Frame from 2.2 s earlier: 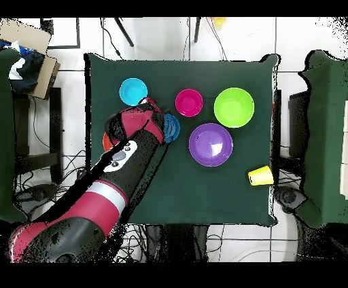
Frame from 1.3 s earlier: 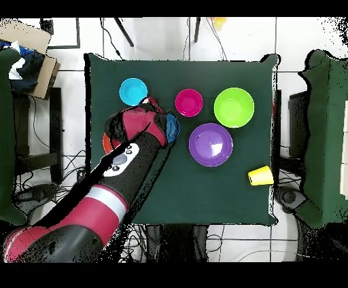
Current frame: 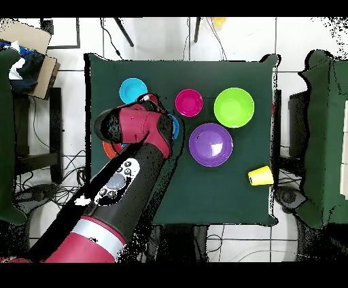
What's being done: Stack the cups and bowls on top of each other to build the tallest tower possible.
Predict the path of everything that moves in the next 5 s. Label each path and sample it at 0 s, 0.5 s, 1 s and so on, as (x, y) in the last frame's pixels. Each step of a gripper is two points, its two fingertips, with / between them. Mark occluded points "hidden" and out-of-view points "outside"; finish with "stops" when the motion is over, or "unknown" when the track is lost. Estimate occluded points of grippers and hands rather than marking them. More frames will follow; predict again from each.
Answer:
gripper: (164, 96)/(170, 106) (163, 98)/(169, 108) (166, 92)/(172, 102) (183, 81)/(188, 93) (199, 79)/(203, 91) (193, 79)/(199, 90) (187, 67)/(193, 78) (180, 60)/(187, 71) (178, 61)/(185, 71) (178, 61)/(185, 71) (178, 56)/(185, 66)

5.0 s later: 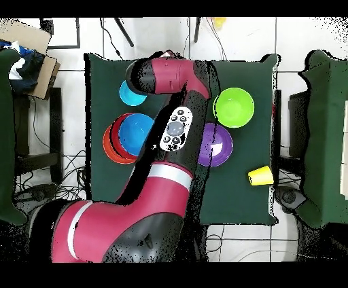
gripper: (178, 56)/(185, 66) (178, 60)/(184, 70) (178, 64)/(184, 73) (182, 74)/(188, 84) (184, 76)/(190, 86) (184, 76)/(190, 86) (184, 74)/(189, 83) (183, 74)/(189, 83) (183, 76)/(189, 85) (184, 79)/(190, 87) (183, 87)/(189, 95)

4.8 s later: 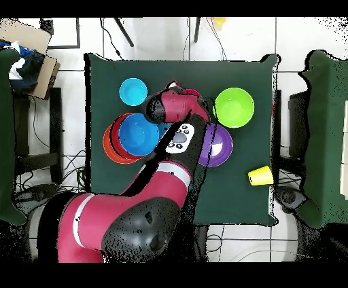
gripper: (184, 82)/(190, 90) (183, 87)/(189, 94) (181, 88)/(188, 95) (182, 86)/(188, 93) (182, 81)/(189, 89) (182, 80)/(189, 87) (182, 80)/(189, 88) (186, 83)/(187, 85) stops

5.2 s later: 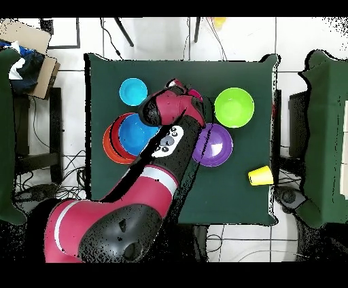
gripper: (189, 83)/(189, 83) (187, 81)/(192, 87) (186, 80)/(193, 88) (187, 81)/(193, 89) (186, 86)/(193, 94) (181, 86)/(187, 94) (176, 86)/(183, 94) (176, 85)/(183, 93) (177, 86)/(184, 94) (181, 91)/(187, 99) (183, 92)/(189, 100)

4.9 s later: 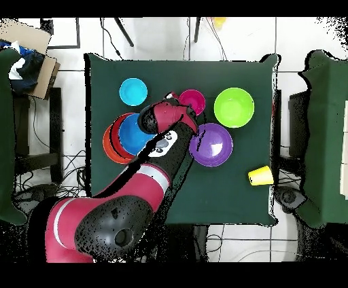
gripper: (183, 92)/(189, 100) (183, 92)/(189, 99) (183, 92)/(189, 99) (183, 92)/(189, 99) (183, 92)/(189, 99) (183, 92)/(189, 99) (184, 92)/(190, 99) (185, 93)/(189, 97) (188, 93)/(188, 93) stops

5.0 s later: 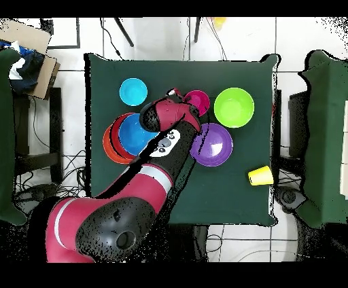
small pink bowl: (196, 104) (196, 104) (196, 104) (195, 110) (194, 119) (191, 123) hidden hidden hidden hidden hidden
gripper: (188, 92)/(188, 92) (188, 92)/(188, 92) (188, 92)/(188, 92) (188, 92)/(188, 92) (189, 102)/(189, 102) (188, 107)/(188, 107) (176, 116)/(176, 116) (163, 124)/(163, 124) (157, 123)/(157, 123) (146, 122)/(146, 122) (129, 125)/(129, 125)

